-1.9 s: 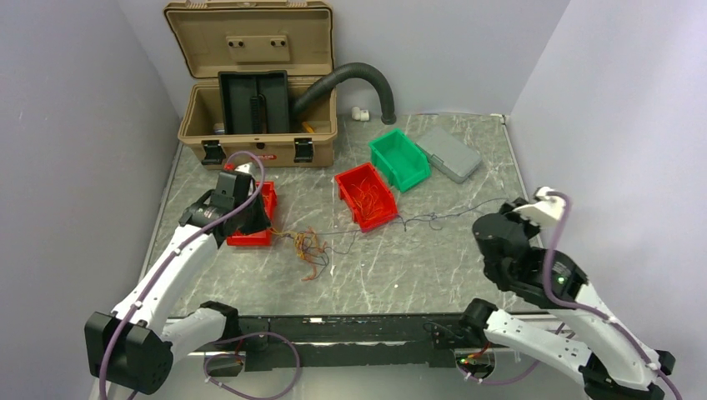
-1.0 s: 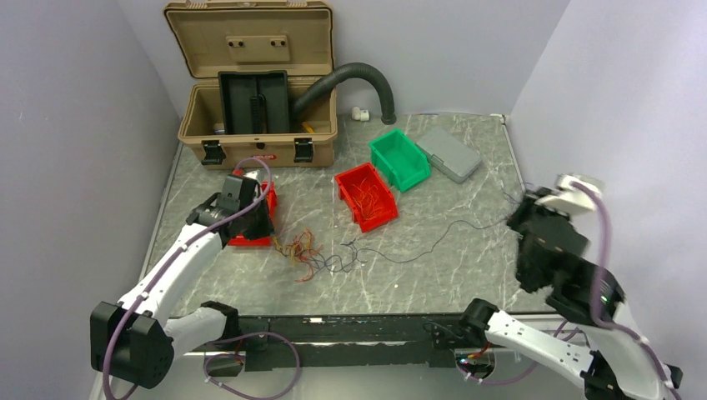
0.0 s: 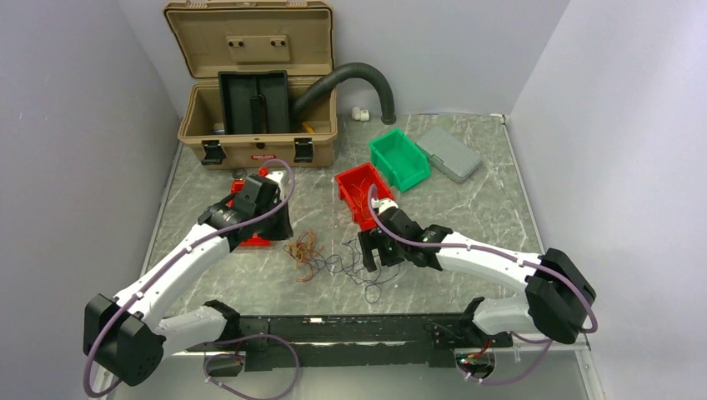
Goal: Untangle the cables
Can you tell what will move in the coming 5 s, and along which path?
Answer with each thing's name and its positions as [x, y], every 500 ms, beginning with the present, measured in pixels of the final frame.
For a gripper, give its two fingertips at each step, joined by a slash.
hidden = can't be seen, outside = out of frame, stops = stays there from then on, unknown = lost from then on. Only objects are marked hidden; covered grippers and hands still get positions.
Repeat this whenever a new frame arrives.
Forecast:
dark purple cable: [358, 269] [358, 269] [358, 269] [364, 266] [384, 255] [442, 219] hidden [407, 162] [403, 161] hidden hidden
long black cable: [323, 262] [323, 262] [323, 262] [320, 262] [320, 263] [314, 250] stops
orange cable: [304, 255] [304, 257] [304, 259] [301, 260] [304, 263] [296, 266] stops
yellow cable: [299, 252] [297, 257] [296, 259] [293, 259] [300, 261] [288, 270] stops
robot's left gripper: [289, 233]/[292, 233] [295, 230]/[316, 235] [318, 237]/[337, 244] [330, 259]/[348, 266] [341, 267]/[341, 267] [309, 249]/[309, 249] [308, 241]/[308, 241] [305, 241]/[305, 241] [306, 242]/[306, 242] [307, 243]/[307, 243] [319, 240]/[319, 240]
robot's right gripper: [365, 262]/[391, 253] [375, 267]/[402, 261] [392, 261]/[392, 261] [397, 253]/[398, 253] [419, 240]/[419, 240] [487, 211]/[487, 211] [456, 179]/[456, 180] [427, 145]/[427, 145] [412, 147]/[413, 147] [398, 145]/[418, 140] [363, 209]/[390, 198]

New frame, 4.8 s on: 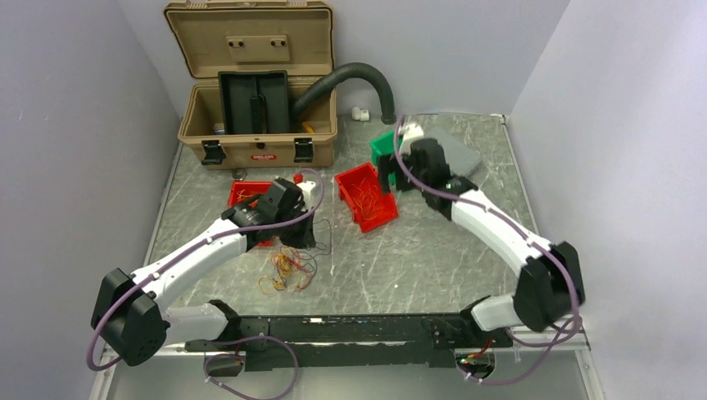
long black cable: [315, 245] [316, 250] [315, 252] [312, 257] [308, 261] [317, 258] [356, 243] [391, 235] [395, 242] [387, 250] [387, 250]
orange cable: [293, 266] [293, 266] [293, 266] [293, 266] [293, 266] [301, 270] [321, 269] [354, 259] [374, 256] stops
yellow cable: [284, 273] [284, 273] [284, 273] [284, 273] [284, 273] [289, 272] [301, 273] [309, 272] [315, 271] [324, 271] [324, 271]
short black cable: [300, 265] [300, 265] [300, 265] [300, 265] [300, 265] [302, 266] [306, 267] [308, 266] [315, 265] [326, 265] [326, 265]
robot's left gripper: [315, 244]/[315, 244] [308, 232]/[329, 238] [273, 231]/[300, 230] [268, 238]/[294, 236] [274, 242]/[296, 240] [282, 253]/[300, 253] [298, 262]/[302, 262] [298, 263]/[298, 263] [288, 259]/[288, 259] [308, 230]/[329, 238] [373, 228]/[388, 242]
robot's right gripper: [377, 179]/[405, 170] [349, 233]/[376, 226] [315, 237]/[343, 229] [302, 249]/[328, 237] [325, 241]/[325, 241] [342, 220]/[342, 220] [383, 206]/[383, 206] [477, 177]/[478, 177] [501, 175]/[501, 175] [458, 188]/[459, 188] [453, 188]/[454, 188]

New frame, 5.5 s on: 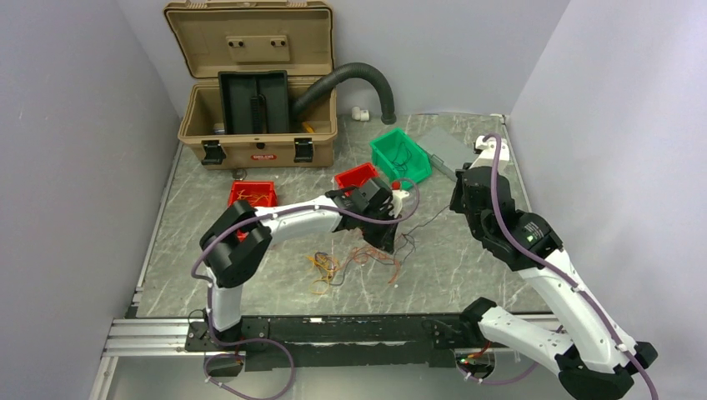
long black cable: [387, 250] [403, 237] [405, 242] [410, 235] [417, 230] [473, 229] [465, 207] hidden [428, 136] [393, 153] [404, 155]
orange cable: [374, 259] [345, 247] [346, 250] [350, 253] [332, 251] [307, 246] stops
yellow cable: [324, 271] [323, 269] [323, 269] [321, 269] [310, 269] [295, 267] stops
short black cable: [326, 265] [328, 266] [328, 266] [327, 267] [314, 265] [300, 262] stops
robot's left gripper: [393, 251]/[393, 251] [323, 244]/[323, 244] [315, 246]/[330, 251] [351, 241]/[371, 255] [338, 257]/[338, 257] [288, 246]/[288, 246] [299, 246]/[299, 246] [305, 250]/[305, 250] stops
robot's right gripper: [460, 185]/[460, 185] [495, 189]/[495, 189] [501, 190]/[501, 190] [484, 189]/[485, 189] [490, 189]/[491, 189] [517, 198]/[517, 198] [472, 181]/[473, 181] [443, 142]/[444, 143] [423, 132]/[423, 132] [396, 150]/[396, 150] [409, 107]/[410, 107]

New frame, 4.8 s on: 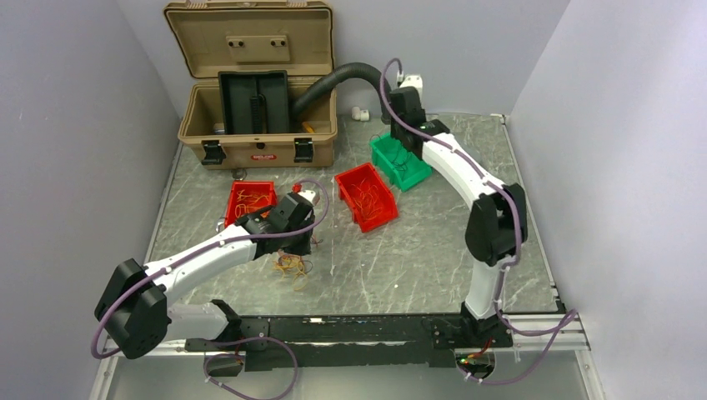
long black cable: [402, 156] [407, 152] [412, 149] [417, 145] [404, 160] stops
orange cable: [303, 249] [303, 249] [303, 249] [303, 249] [303, 249] [303, 249] [303, 249] [306, 250] [331, 256] [351, 260] [351, 260]
yellow cable: [291, 266] [291, 266] [291, 266] [291, 266] [291, 266] [291, 266] [291, 266] [291, 266] [310, 272] [326, 277] [326, 277]
short black cable: [300, 263] [300, 263] [300, 263] [300, 263] [300, 263] [300, 263] [300, 263] [302, 264] [324, 266] [342, 269] [342, 269]
robot's left gripper: [309, 248]/[309, 248] [309, 247]/[309, 247] [310, 247]/[310, 247] [312, 248]/[312, 248] [312, 249]/[312, 249] [312, 248]/[312, 248] [312, 247]/[312, 247] [315, 248]/[315, 248] [343, 253]/[344, 254] [314, 230]/[337, 237] [314, 250]/[330, 255]
robot's right gripper: [402, 128]/[402, 128] [424, 89]/[424, 89] [429, 103]/[429, 103] [430, 114]/[430, 114] [410, 134]/[410, 134] [393, 153]/[393, 153] [396, 153]/[403, 153] [391, 138]/[420, 135] [396, 172]/[425, 169] [367, 218]/[393, 210] [361, 252]/[374, 247]

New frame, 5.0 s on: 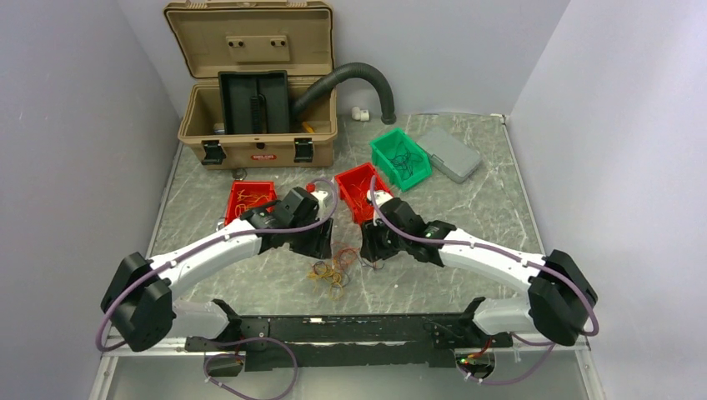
orange cable: [351, 260] [351, 260] [351, 260] [350, 259] [351, 257] [344, 250] [347, 247] [349, 246] [349, 246] [340, 246] [329, 231]
yellow cable: [326, 277] [326, 277] [326, 277] [326, 276] [326, 275] [344, 262] [383, 256] [401, 253] stops
short black cable: [342, 269] [342, 269] [342, 269] [342, 269] [342, 267] [374, 253] [402, 244] [416, 239] [413, 239] [404, 249] [402, 247]
robot's left gripper: [315, 251]/[330, 255] [316, 256]/[330, 260] [319, 252]/[333, 255] [328, 244]/[341, 247] [337, 251]/[337, 251] [299, 243]/[299, 243] [270, 220]/[270, 220] [296, 228]/[309, 229] [327, 242]/[350, 249] [322, 246]/[322, 246] [286, 214]/[286, 214]
robot's right gripper: [361, 254]/[372, 249] [357, 263]/[367, 258] [366, 262]/[366, 262] [368, 261]/[368, 261] [373, 255]/[374, 255] [418, 249]/[419, 249] [451, 240]/[451, 241] [446, 230]/[446, 230] [436, 230]/[437, 230] [458, 235]/[459, 235] [445, 237]/[457, 242]

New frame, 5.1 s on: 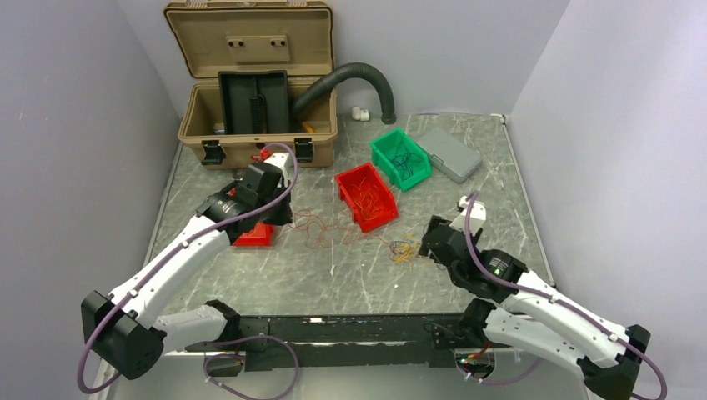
orange cable: [327, 229] [328, 230] [329, 222] [343, 227] [355, 243] [353, 251] [352, 252] [352, 253] [362, 252] stops
yellow cable: [403, 251] hidden [440, 248] [439, 255] [435, 257] [430, 256] [430, 249] [433, 243] [432, 234] [436, 227] [443, 227]
short black cable: [402, 246] hidden [440, 245] [433, 249] [431, 250] [424, 249] [424, 245] [427, 239] [425, 233] [428, 228] [434, 225]
robot's left gripper: [291, 214]/[291, 214] [296, 214]/[296, 214] [244, 197]/[244, 197] [292, 199]/[292, 199] [317, 217]/[317, 218] [326, 221]/[347, 232] [353, 223]/[371, 237] [385, 242]/[397, 260] [399, 242]/[407, 262] [413, 238]/[420, 255] [386, 243]/[386, 243]
robot's right gripper: [425, 237]/[450, 243] [388, 250]/[413, 250] [446, 253]/[447, 253] [438, 248]/[448, 252] [429, 244]/[445, 250] [423, 245]/[439, 251] [432, 245]/[432, 246] [435, 241]/[436, 242] [434, 234]/[434, 234] [432, 228]/[433, 229] [459, 237]/[460, 237]

